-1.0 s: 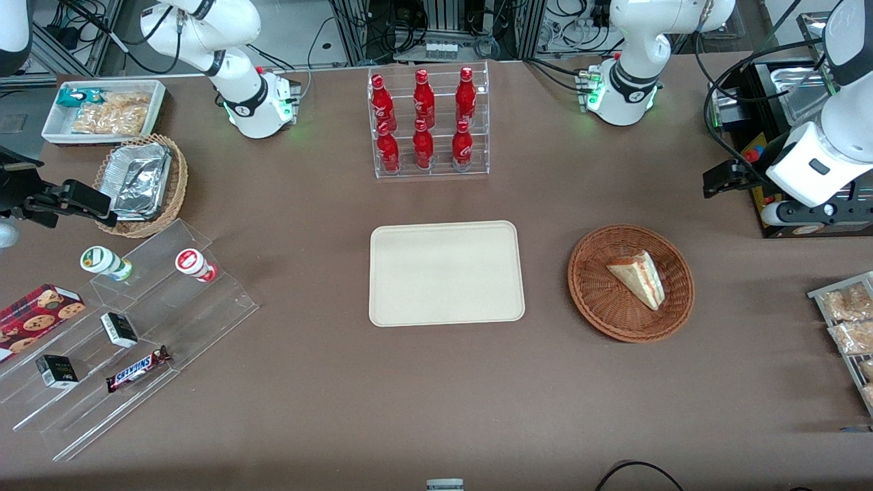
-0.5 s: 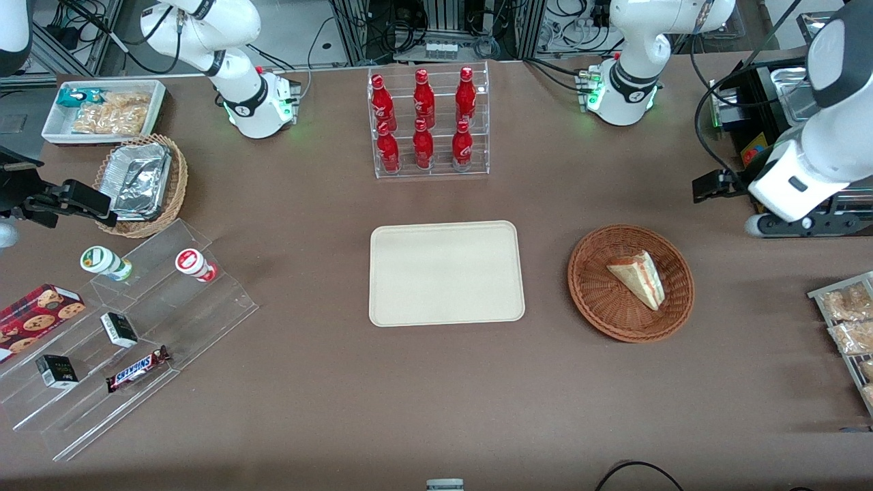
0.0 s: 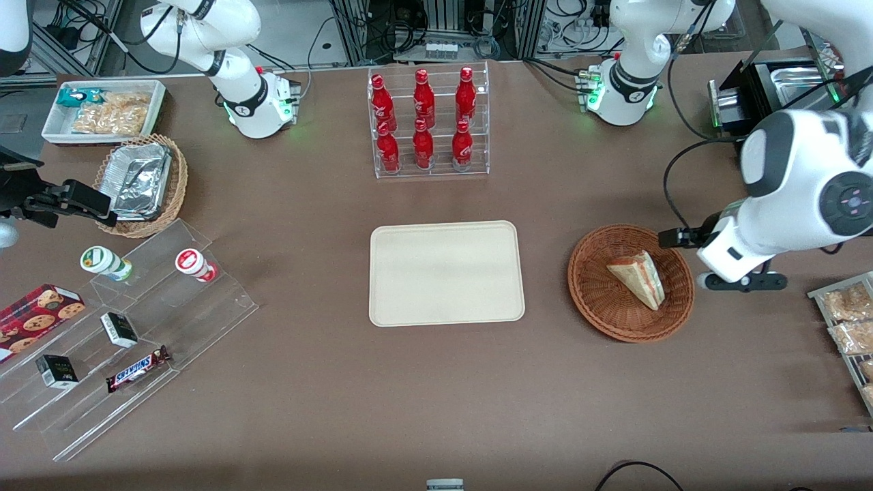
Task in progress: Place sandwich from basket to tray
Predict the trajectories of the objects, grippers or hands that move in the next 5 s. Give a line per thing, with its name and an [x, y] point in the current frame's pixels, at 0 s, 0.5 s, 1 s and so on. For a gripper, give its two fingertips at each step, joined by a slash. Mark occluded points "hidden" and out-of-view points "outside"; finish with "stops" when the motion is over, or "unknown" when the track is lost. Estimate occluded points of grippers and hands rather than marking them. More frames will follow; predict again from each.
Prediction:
triangular sandwich: [638, 278] [638, 278] [638, 278] [638, 278] [638, 279] [626, 291] [555, 299] [484, 283] [449, 266] [449, 270] [449, 274]
gripper: [665, 243]/[710, 243] [640, 264]/[678, 255] [638, 279]/[660, 252] [634, 279]/[651, 249] [632, 274]/[640, 260] [624, 275]/[630, 272] [552, 282]/[558, 280] [480, 265]/[486, 263] [446, 248]/[452, 247] [452, 257]/[457, 255] [441, 264]/[454, 260]

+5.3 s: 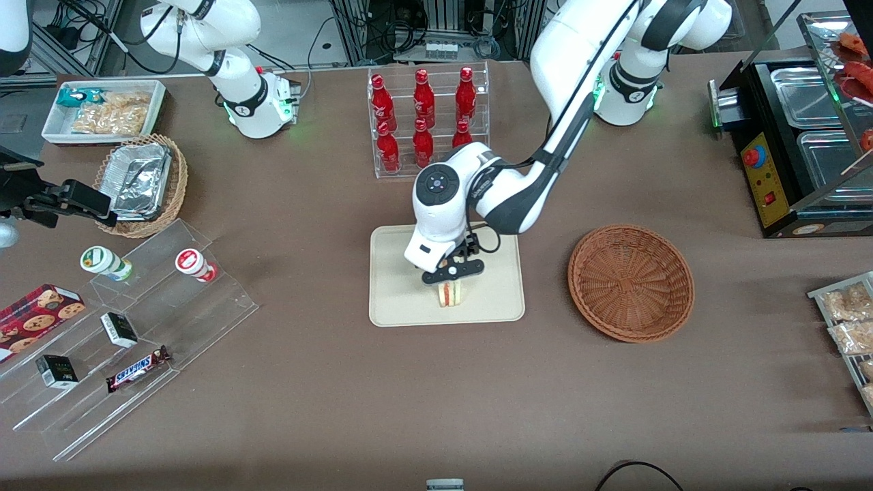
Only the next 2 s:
gripper: [431, 268]/[462, 260] [486, 275]/[524, 257] [559, 281]/[597, 261] [621, 254]/[664, 241] [649, 233]/[695, 225]

